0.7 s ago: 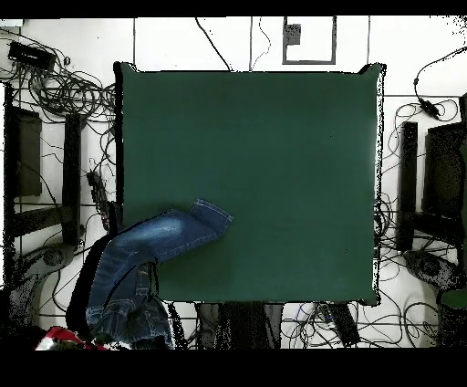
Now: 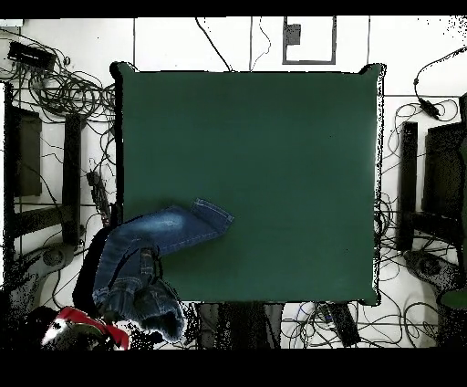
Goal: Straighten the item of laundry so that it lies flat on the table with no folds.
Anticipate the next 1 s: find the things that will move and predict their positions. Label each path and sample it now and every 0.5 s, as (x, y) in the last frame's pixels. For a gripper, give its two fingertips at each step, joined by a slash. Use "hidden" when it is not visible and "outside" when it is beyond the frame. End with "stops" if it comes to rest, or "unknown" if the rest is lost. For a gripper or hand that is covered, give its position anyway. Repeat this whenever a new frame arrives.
gripper: (107, 306)/(107, 306) (86, 298)/(86, 298) (84, 297)/(84, 297)

